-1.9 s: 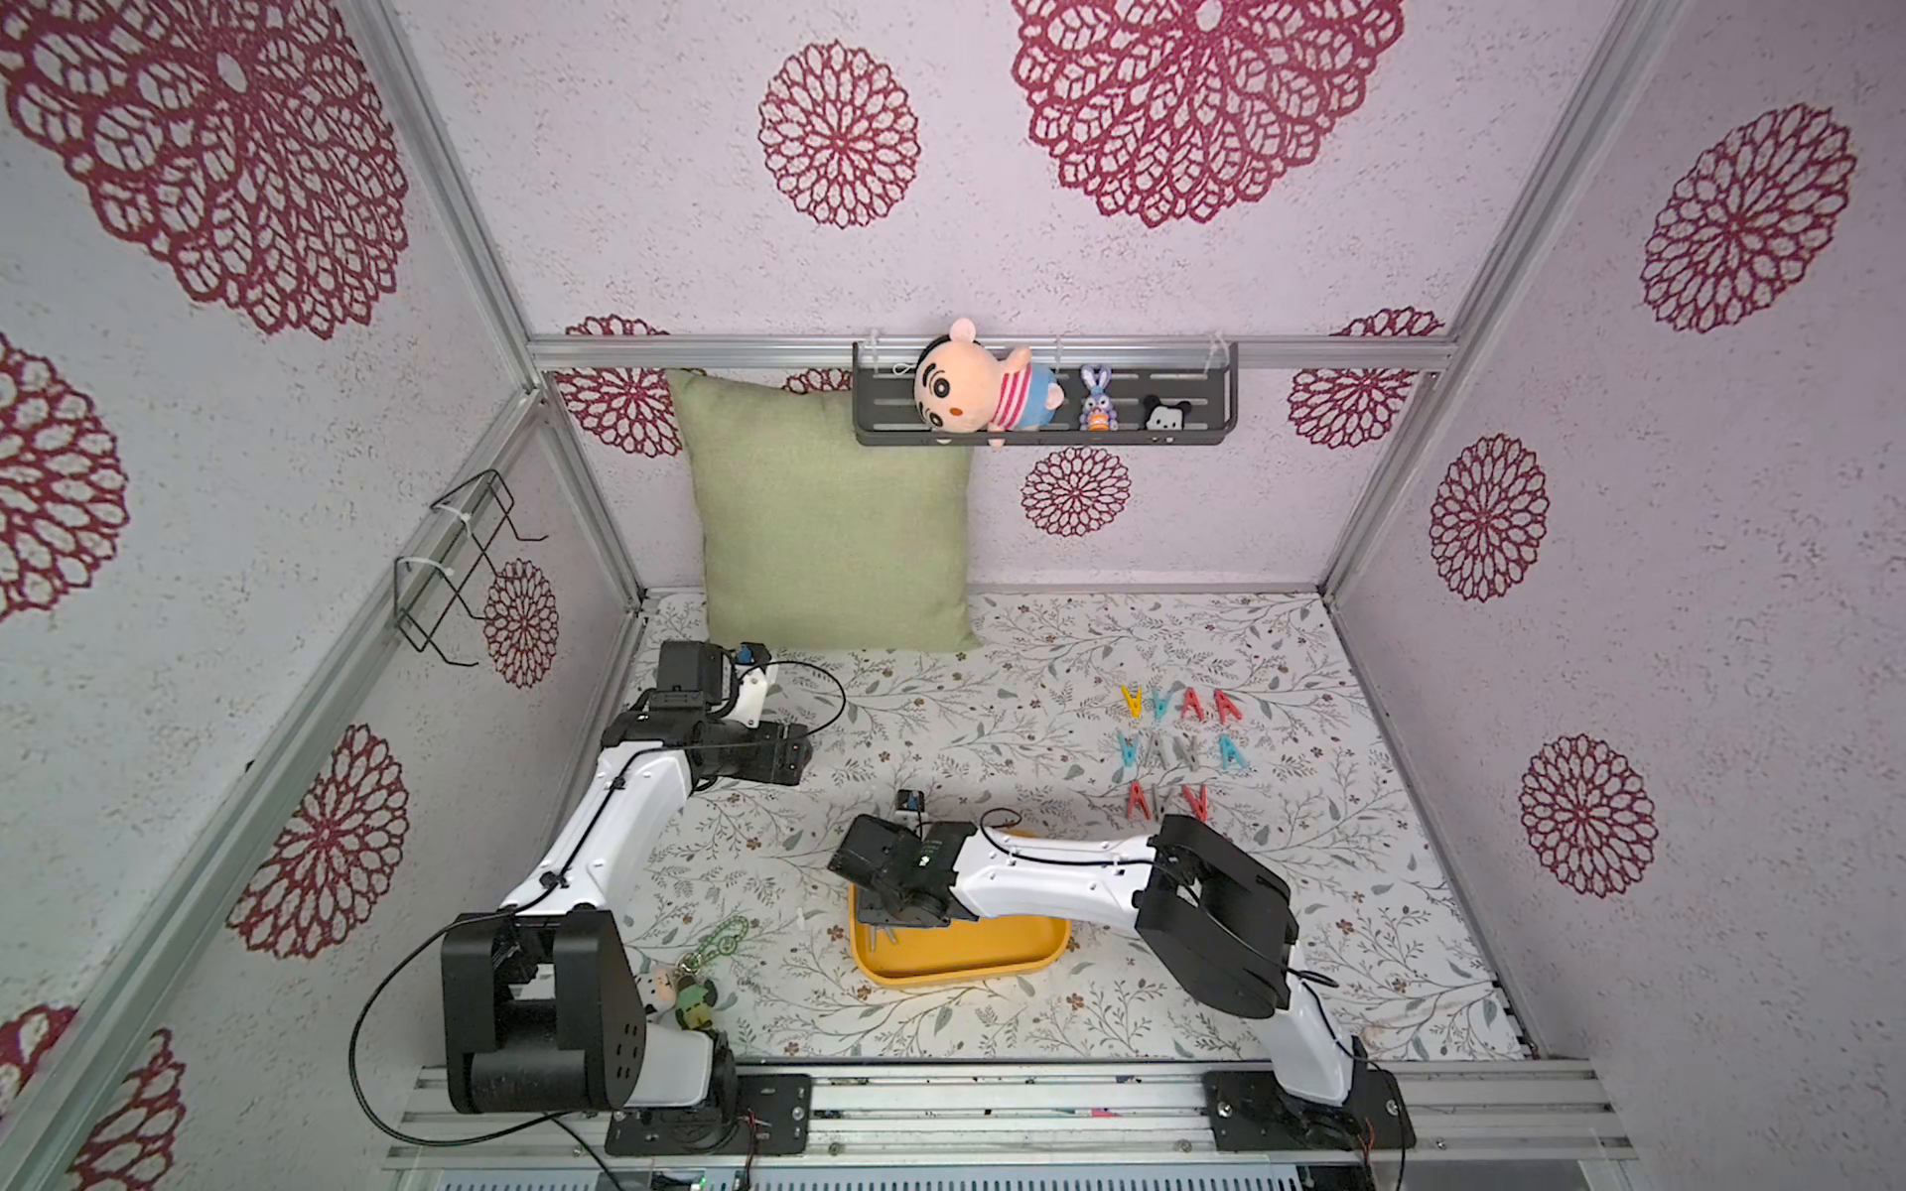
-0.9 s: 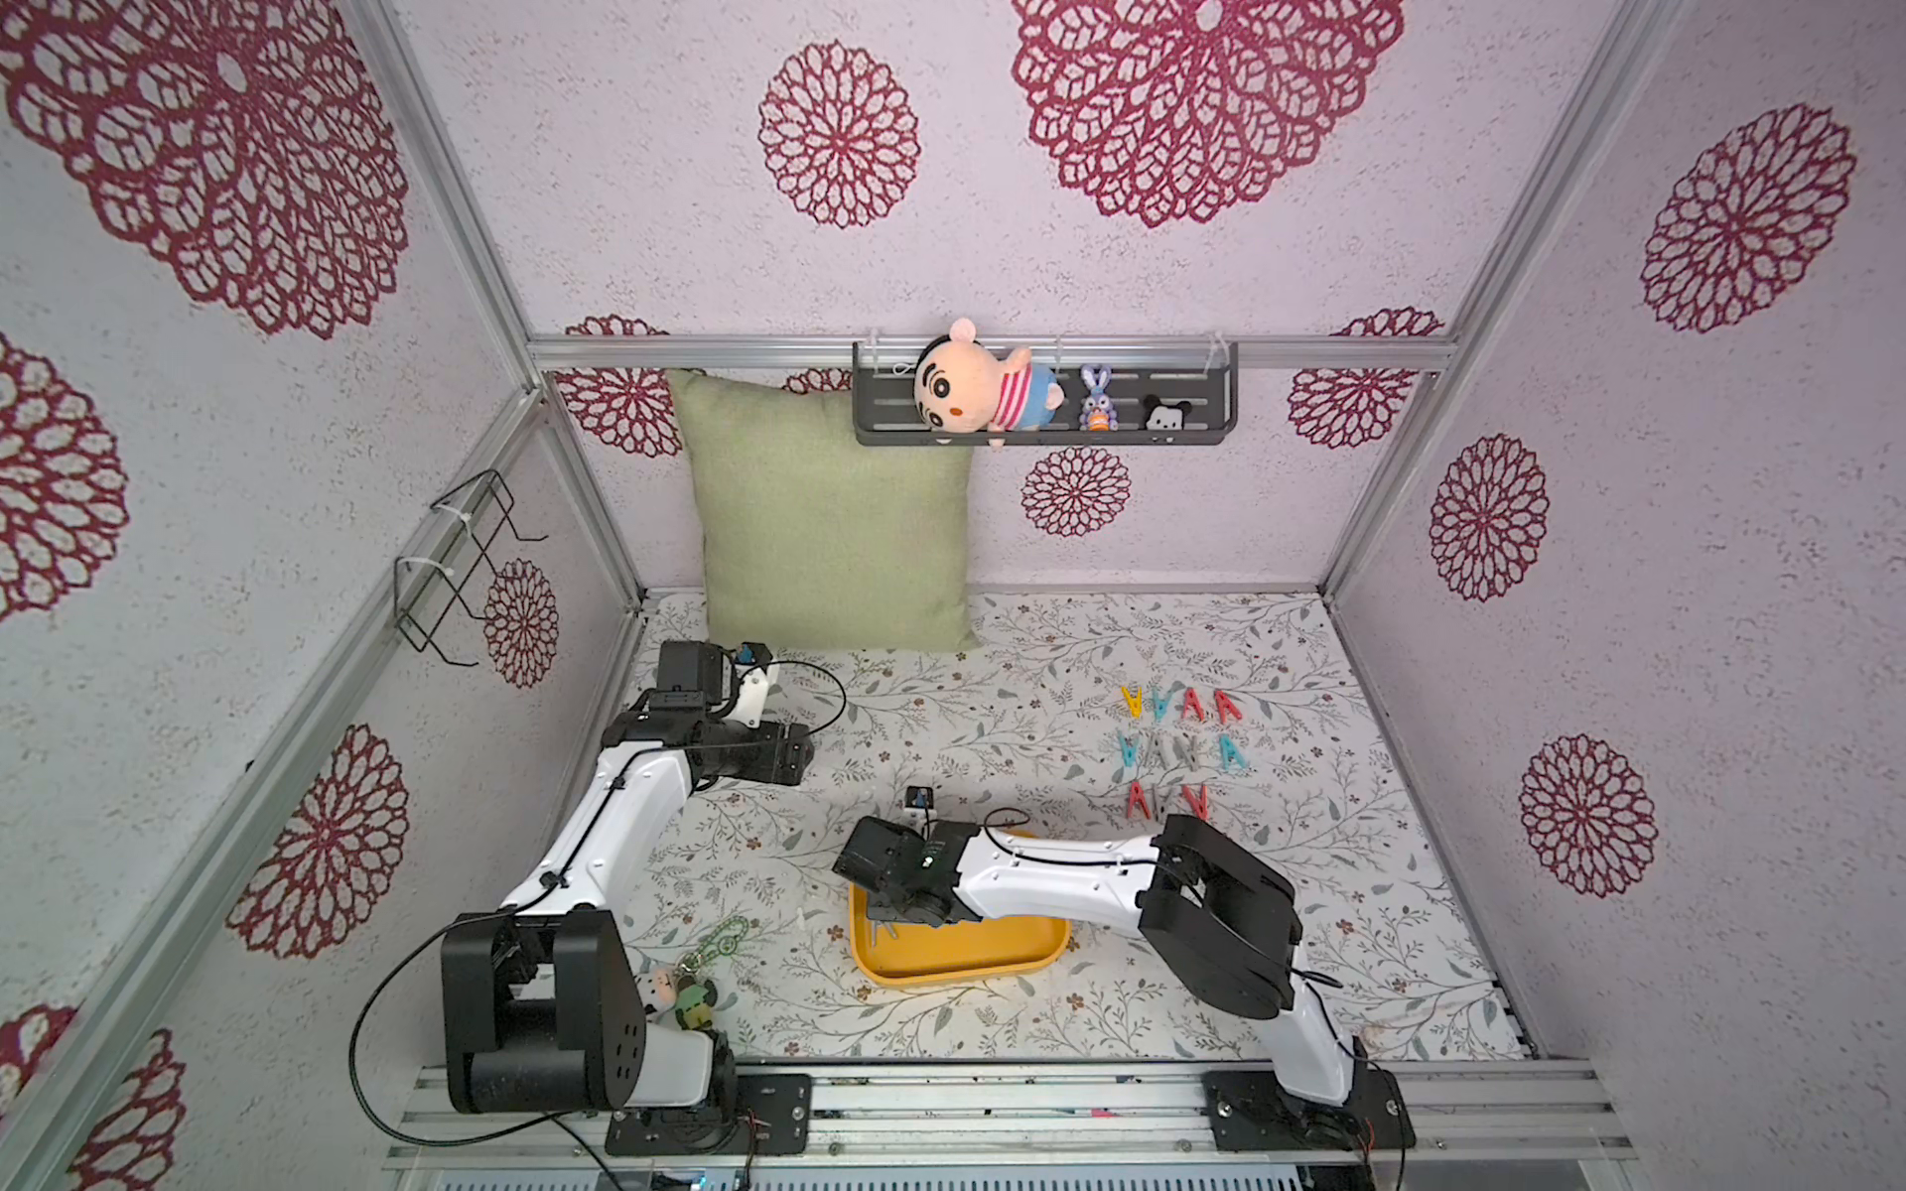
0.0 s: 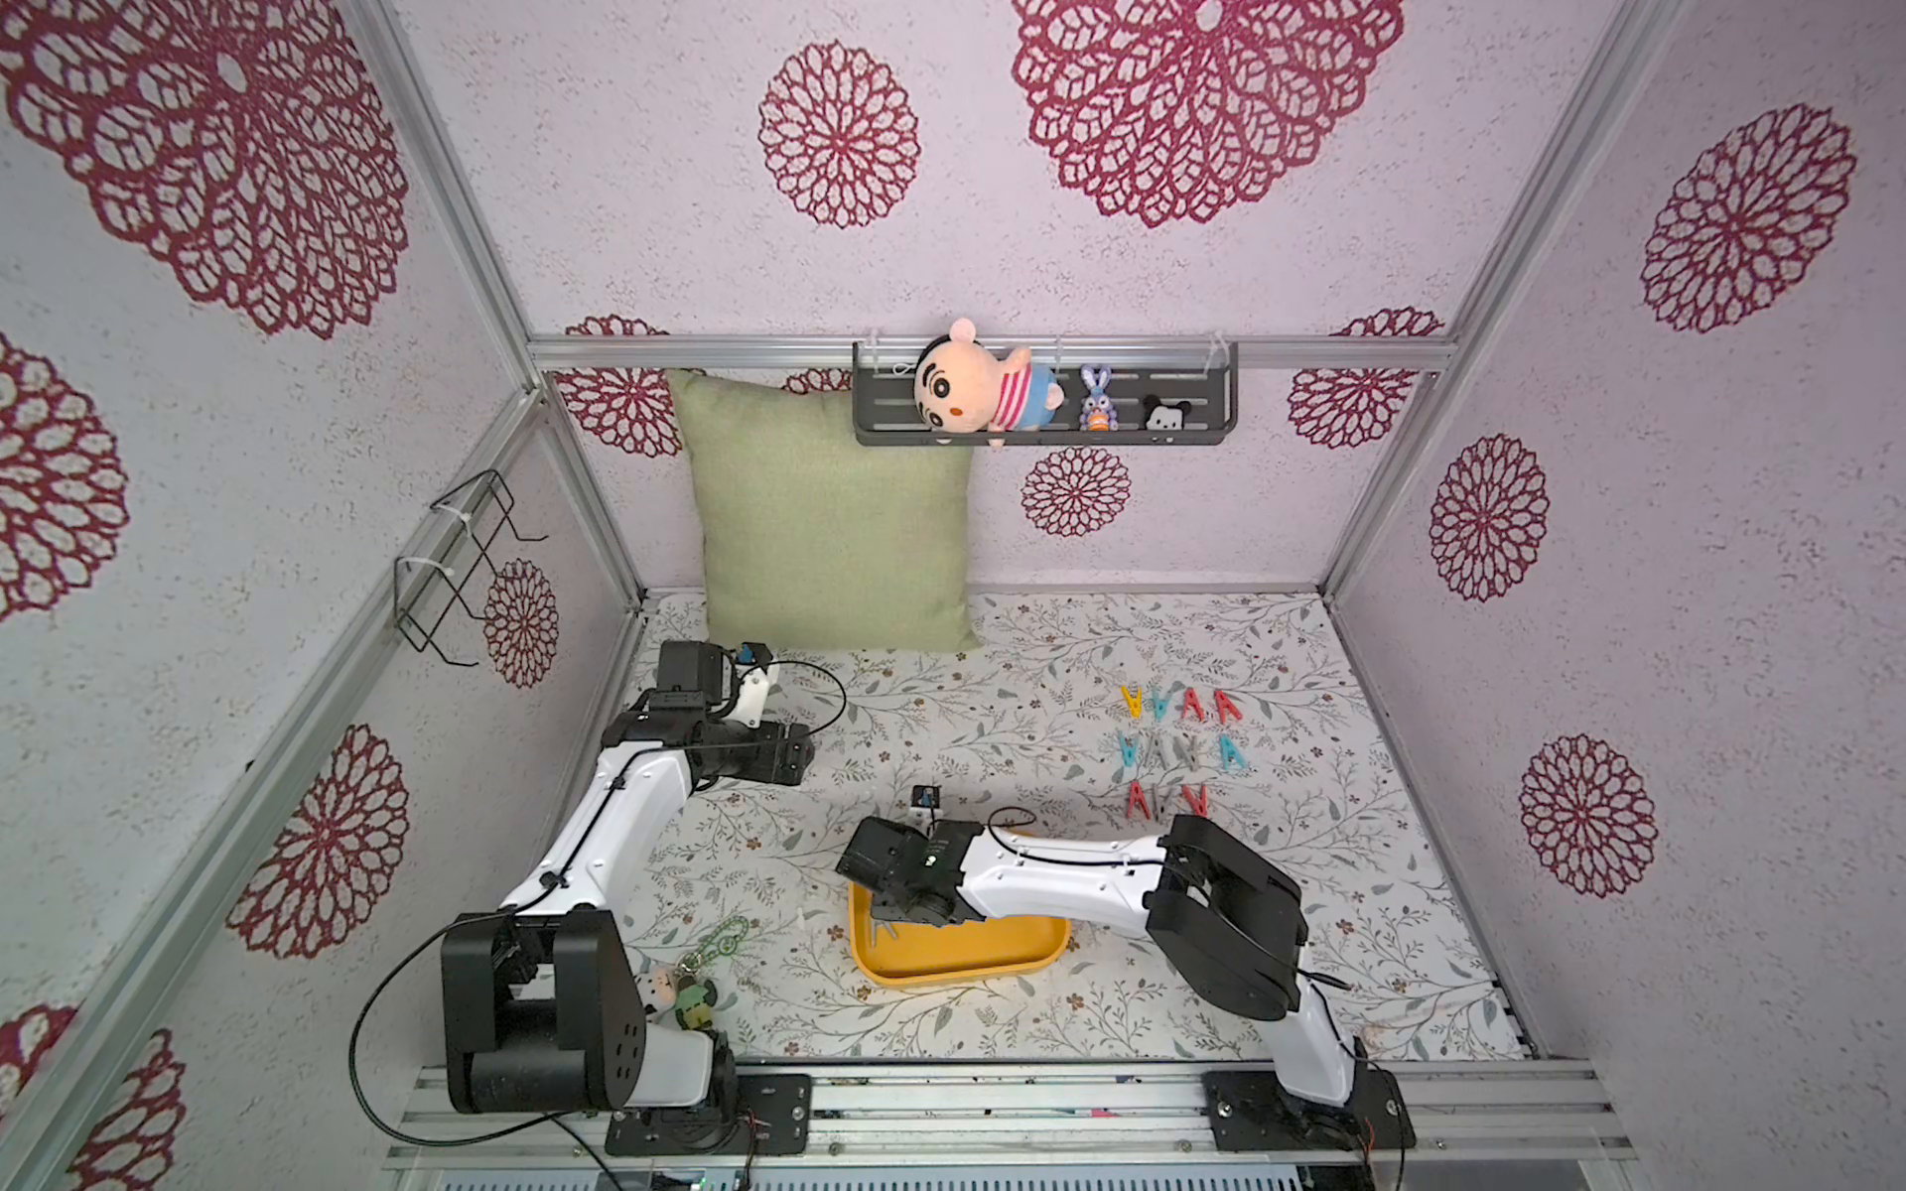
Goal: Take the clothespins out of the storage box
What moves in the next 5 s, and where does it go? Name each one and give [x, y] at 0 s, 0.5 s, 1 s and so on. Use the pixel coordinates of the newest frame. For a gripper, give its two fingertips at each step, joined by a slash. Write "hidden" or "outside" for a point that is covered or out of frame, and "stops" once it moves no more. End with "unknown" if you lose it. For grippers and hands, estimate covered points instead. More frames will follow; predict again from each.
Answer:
teal clothespin: hidden hidden hidden hidden hidden [1072, 780] hidden hidden hidden hidden [1230, 804]
robot's right gripper: [898, 889]/[922, 891] [904, 891]/[915, 892] [917, 892]/[921, 893] [942, 892]/[946, 893] [961, 869]/[965, 868] [1141, 776]/[1145, 777] [1214, 797]/[1218, 798] [1231, 814]/[1234, 814] [1239, 815]/[1243, 815] [1235, 817]/[1252, 816] [1237, 726]/[1262, 728]

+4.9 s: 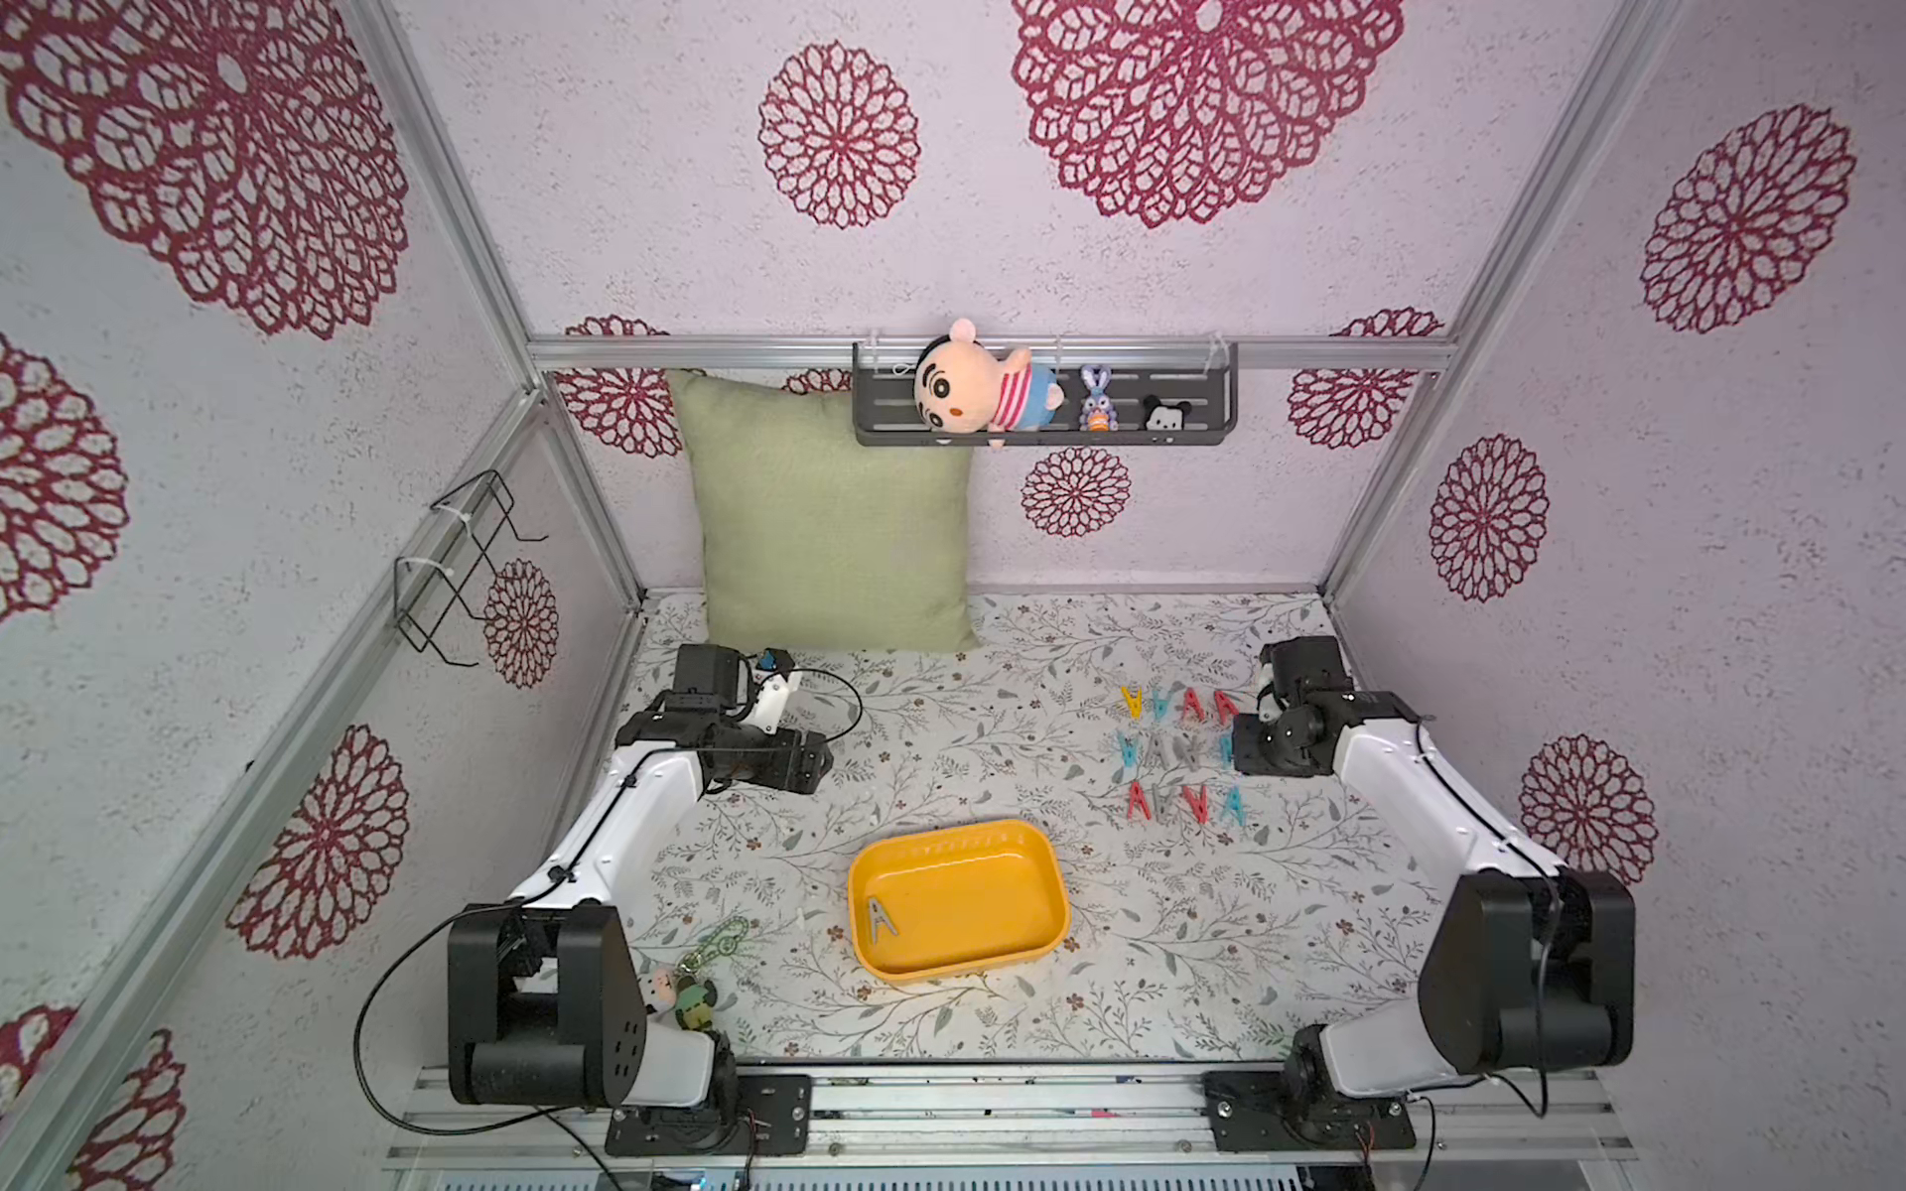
robot's left gripper: [767, 750]/[831, 763] [782, 763]/[841, 780] [781, 792]/[839, 812] [762, 793]/[823, 807] stops
robot's right gripper: [1241, 754]/[1266, 755] [1028, 786]/[1049, 783] [904, 903]/[920, 894] [867, 918]/[883, 908] [877, 927]/[891, 917] [882, 937]/[891, 931] [891, 927]/[893, 926] [900, 899]/[902, 898] [1040, 821]/[1042, 821] [1127, 875]/[1128, 875] [1145, 882]/[1147, 882]

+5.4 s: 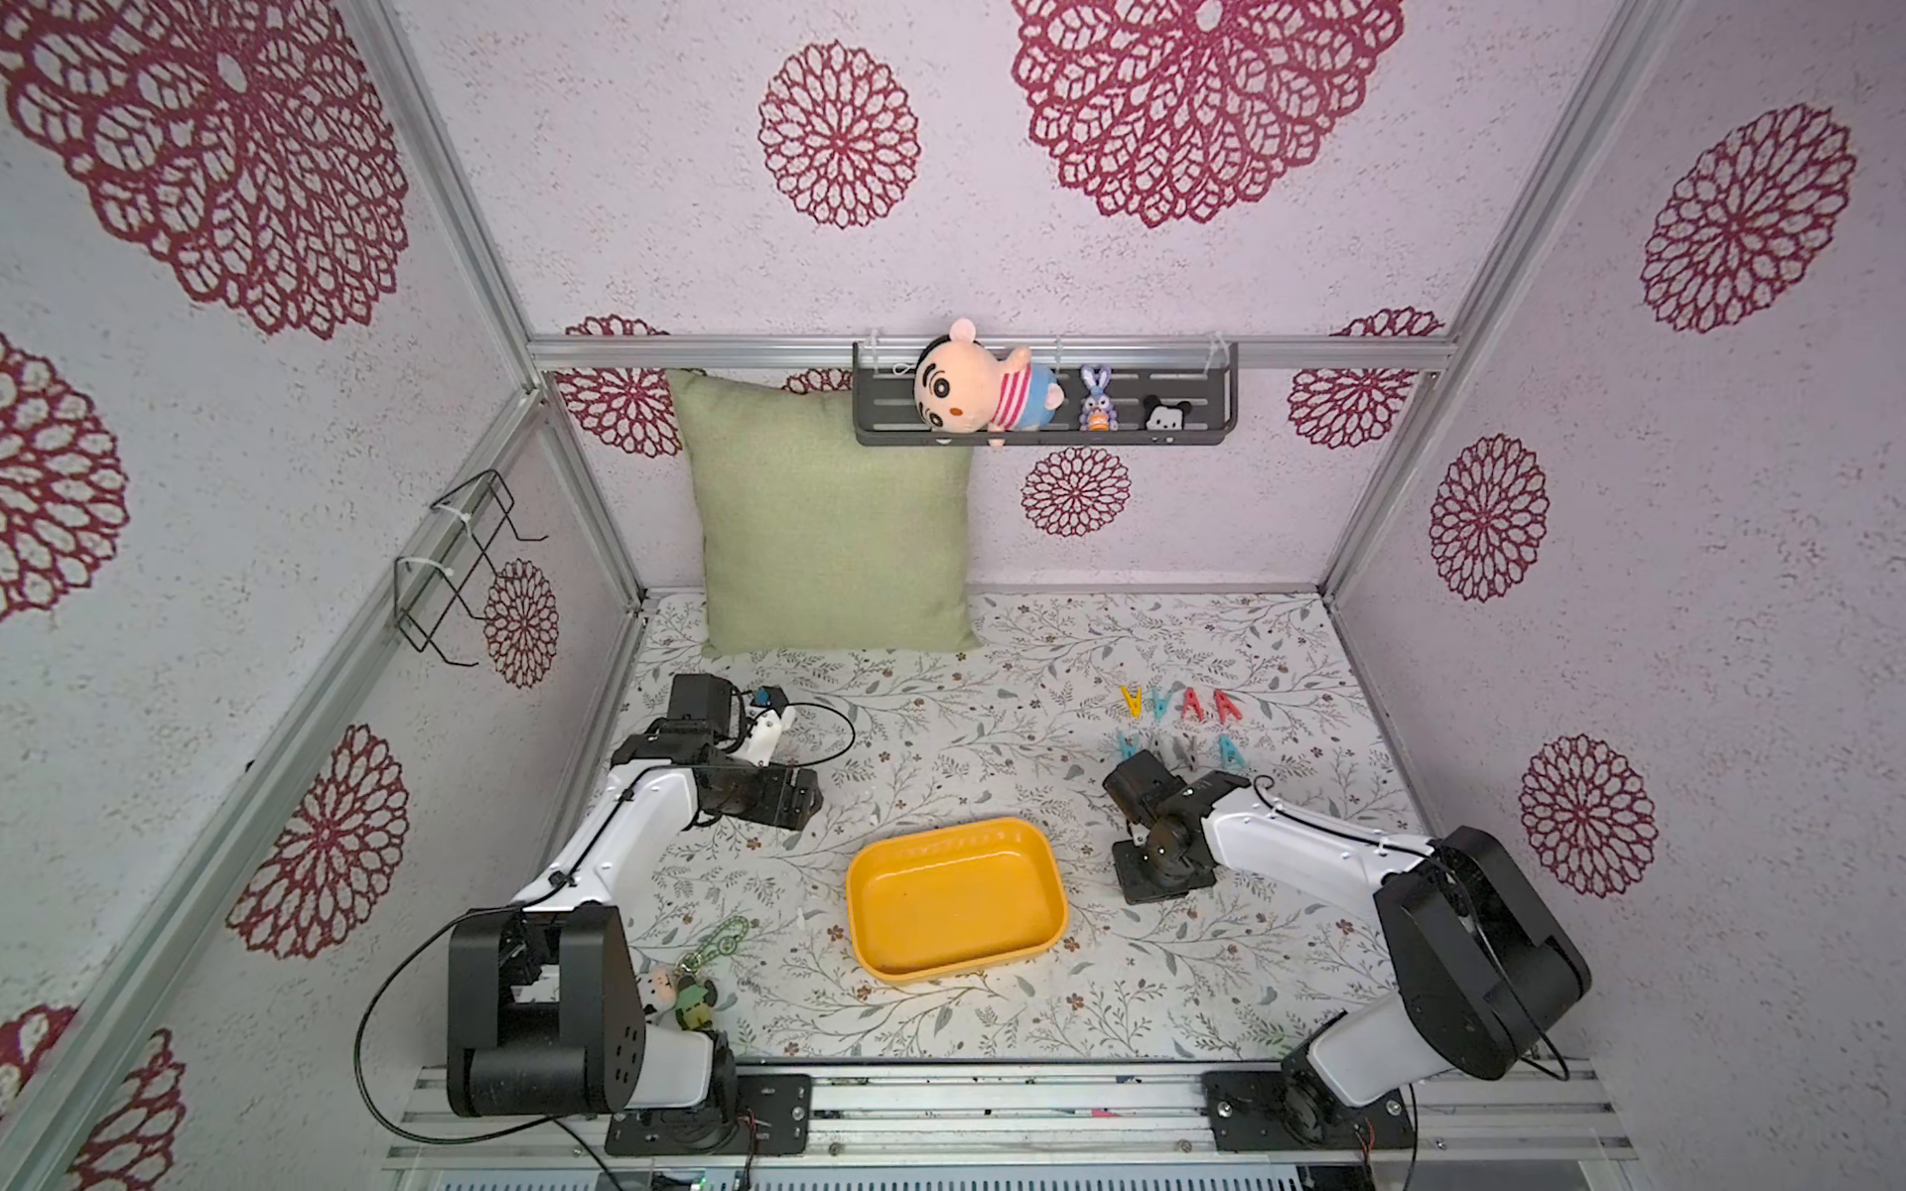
robot's left gripper: [757, 792]/[820, 804] [757, 792]/[820, 804] [757, 792]/[820, 804] [751, 789]/[814, 800] [748, 790]/[811, 801] [748, 795]/[811, 805] [748, 795]/[811, 805] [777, 792]/[833, 810] [852, 809]/[887, 837] [903, 838]/[927, 869] [922, 862]/[929, 872]
robot's right gripper: [1146, 887]/[1148, 886] [1142, 881]/[1147, 880] [1119, 836]/[1147, 830] [1013, 805]/[1040, 795] [930, 937]/[953, 918] [923, 959]/[941, 941] [927, 920]/[928, 920] [935, 881]/[941, 876] [1019, 815]/[1030, 811] [1068, 801]/[1081, 800] [1078, 806]/[1090, 805]

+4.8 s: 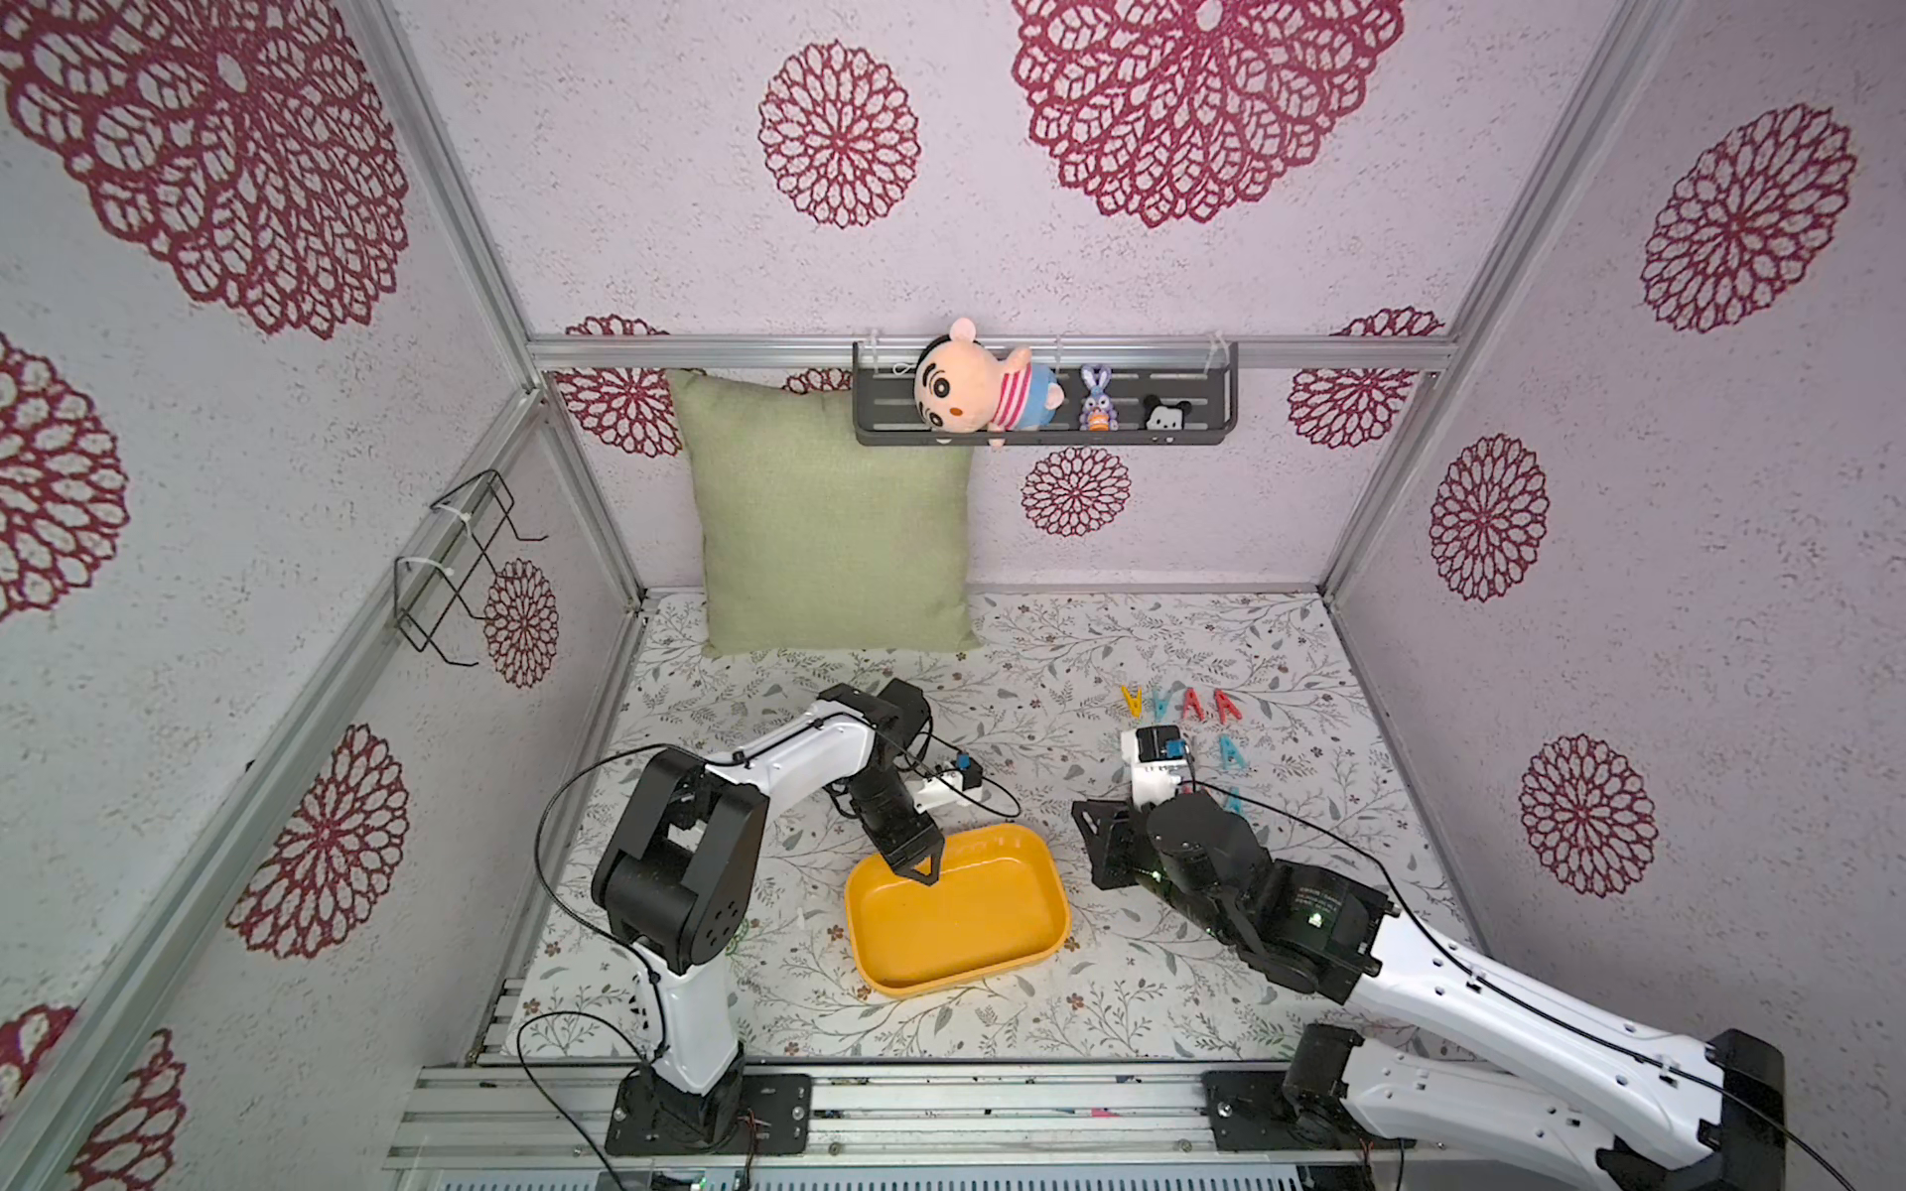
yellow storage box: [956, 911] [977, 902] [992, 898] [989, 894] [956, 874] [952, 859] stops
robot's left gripper: [914, 857]/[933, 882] [931, 862]/[934, 866] [962, 866]/[963, 868] [968, 869]/[968, 871] [910, 830]/[913, 834] [913, 808]/[915, 813] [926, 751]/[946, 798] [754, 615]/[827, 641] [683, 735]/[758, 727] [686, 752]/[759, 746] [661, 734]/[735, 719]
robot's right gripper: [1073, 807]/[1086, 806] [1080, 810]/[1093, 809] [1094, 803]/[1107, 802] [1097, 802]/[1110, 801] [1095, 802]/[1108, 801] [1089, 814]/[1101, 813] [1081, 815]/[1104, 815] [1175, 720]/[1252, 742] [1227, 733]/[1310, 748] [1224, 741]/[1304, 749] [1206, 761]/[1281, 762]

